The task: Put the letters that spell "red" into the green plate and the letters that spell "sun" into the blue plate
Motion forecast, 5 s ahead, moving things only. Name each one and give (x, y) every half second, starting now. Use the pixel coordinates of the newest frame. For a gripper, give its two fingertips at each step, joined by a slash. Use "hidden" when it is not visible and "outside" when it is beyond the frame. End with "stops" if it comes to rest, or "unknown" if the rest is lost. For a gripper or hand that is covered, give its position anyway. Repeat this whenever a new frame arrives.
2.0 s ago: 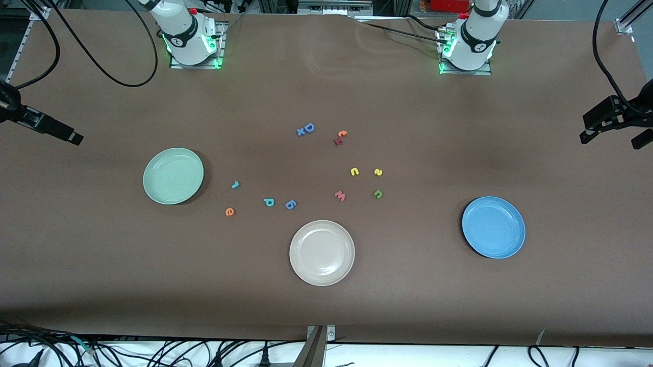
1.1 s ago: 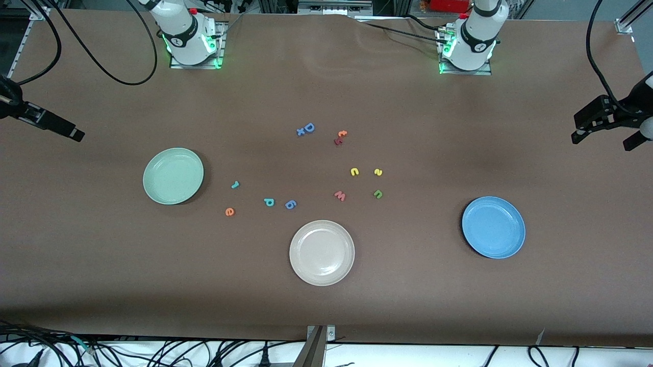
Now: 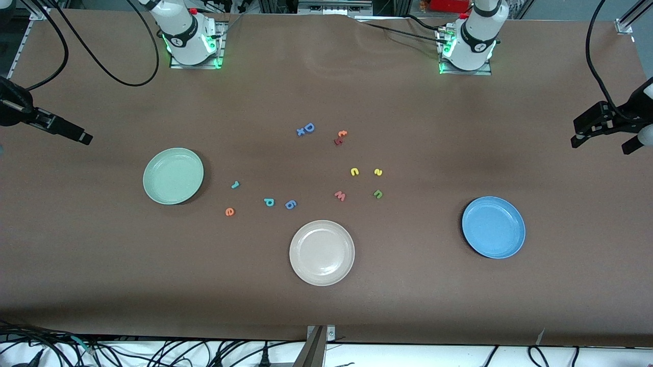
robot's left gripper: (574, 144)/(621, 150) (574, 144)/(621, 150) (574, 144)/(621, 150) (573, 144)/(620, 150) (573, 145)/(620, 151) (573, 145)/(620, 151) (573, 145)/(620, 151) (572, 145)/(619, 151) (572, 146)/(619, 151) (570, 147)/(617, 153) (553, 154)/(597, 161)
robot's right gripper: (59, 129)/(90, 141) (60, 129)/(91, 141) (62, 129)/(93, 141) (62, 130)/(94, 142) (62, 130)/(94, 142) (69, 131)/(101, 141) (69, 131)/(101, 141) (88, 137)/(118, 150) (141, 159)/(167, 175) (201, 179)/(223, 196) (213, 184)/(234, 200)

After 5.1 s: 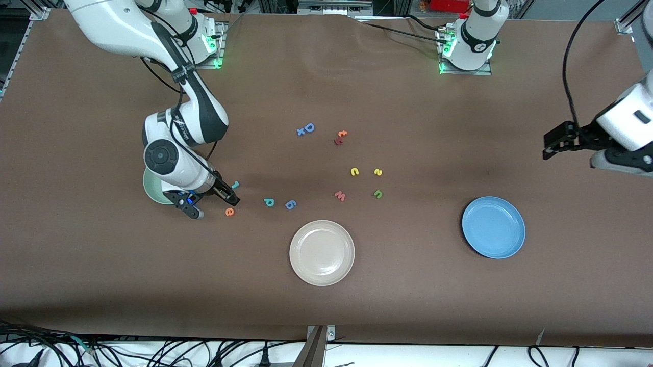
robot's left gripper: (545, 155)/(589, 163) (496, 165)/(533, 175) (430, 167)/(463, 182) (393, 173)/(420, 189) (383, 175)/(409, 190) (371, 169)/(395, 183) (371, 167)/(394, 179) (367, 163)/(390, 176) (368, 165)/(388, 176) (368, 169)/(384, 178) (370, 170)/(383, 177)
robot's right gripper: (214, 183)/(234, 199) (225, 178)/(243, 195) (234, 179)/(244, 190) (233, 181)/(242, 189) (230, 185)/(235, 190) (229, 185)/(234, 190) (230, 187)/(232, 189) (201, 169)/(203, 171) (172, 170)/(175, 172) (185, 178)/(188, 179) (177, 176)/(191, 185)

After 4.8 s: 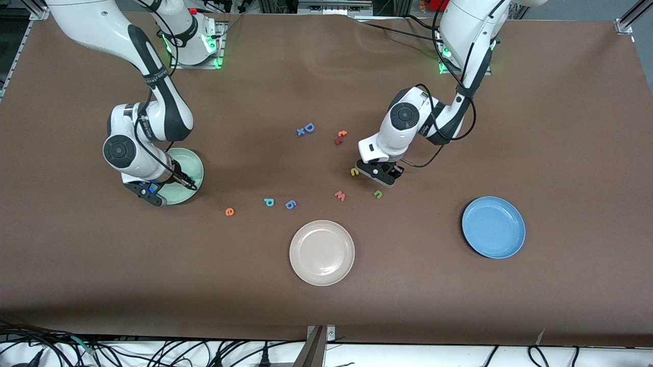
orange letter e: (230, 212) (230, 212) (230, 212) hidden hidden hidden hidden (180, 185) hidden hidden hidden
robot's left gripper: (369, 170)/(383, 177) (372, 171)/(383, 177) (372, 172)/(383, 177) (374, 172)/(381, 176) (376, 171)/(383, 174) (397, 172)/(405, 176) (435, 180)/(442, 185) (484, 193)/(491, 200) (509, 209)/(515, 217) (496, 223)/(505, 233) (479, 223)/(501, 245)
robot's right gripper: (181, 176)/(190, 182) (185, 184)/(200, 194) (205, 199)/(223, 212) (214, 202)/(232, 216) (221, 204)/(237, 217) (224, 208)/(234, 216) (225, 210)/(231, 214) (185, 186)/(192, 191) (158, 179)/(165, 183) (157, 174)/(168, 179) (173, 175)/(194, 189)

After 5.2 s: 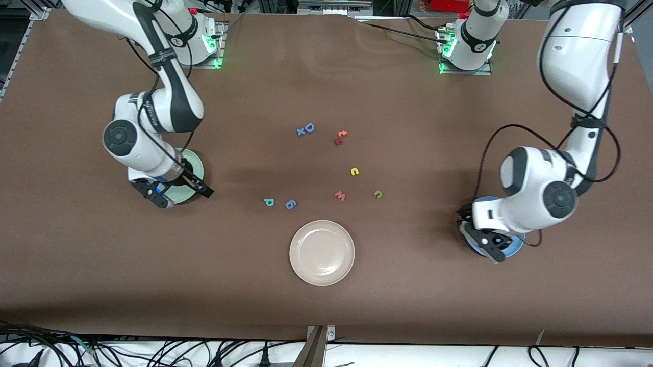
teal letter d: (269, 202) (269, 202) hidden hidden hidden hidden hidden hidden hidden (178, 172) (178, 173)
robot's left gripper: (461, 221)/(483, 243) (406, 209)/(430, 226) (376, 201)/(399, 218) (369, 192)/(390, 208) (361, 187)/(383, 201) (367, 189)/(389, 203) (366, 183)/(387, 197) (367, 184)/(386, 196) (368, 185)/(385, 196) stops
robot's right gripper: (188, 177)/(209, 192) (236, 189)/(253, 208) (257, 191)/(272, 210) (261, 192)/(274, 208) (263, 194)/(273, 208) (266, 197)/(273, 206) (266, 200)/(270, 206) (248, 197)/(253, 204) (196, 175)/(202, 181) (168, 164)/(174, 168) (158, 154)/(176, 165)

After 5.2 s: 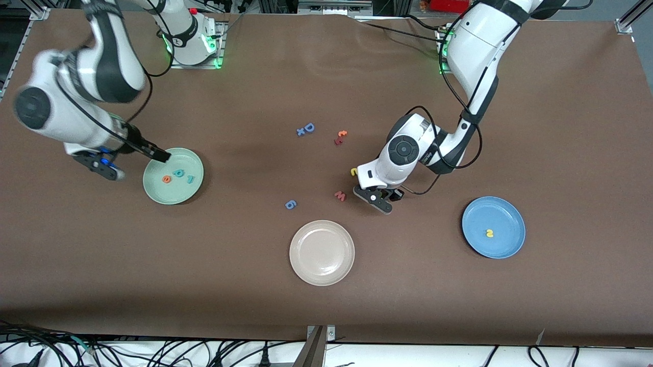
robot's left gripper: (371, 188)/(384, 196) (372, 189)/(382, 196) (373, 191)/(381, 196) (374, 195)/(381, 199) (373, 193)/(381, 198) (370, 188)/(379, 194) (371, 189)/(378, 194) (372, 190)/(378, 194) (383, 193)/(389, 197) (425, 200)/(431, 206) (478, 209)/(483, 216)
robot's right gripper: (145, 143)/(169, 157) (97, 125)/(127, 140) (71, 122)/(106, 134) (63, 123)/(99, 133) stops

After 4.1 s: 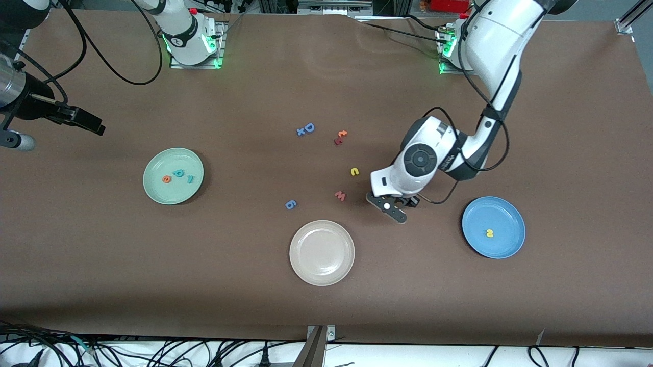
robot's left gripper: (390, 195)/(397, 199) (438, 202)/(444, 208) (490, 210)/(495, 218) (501, 217)/(510, 230) (471, 204)/(494, 223) (403, 192)/(432, 198) (362, 194)/(390, 193) (348, 189)/(374, 187) (341, 178)/(367, 176) (345, 174)/(368, 172) (349, 174)/(366, 172)

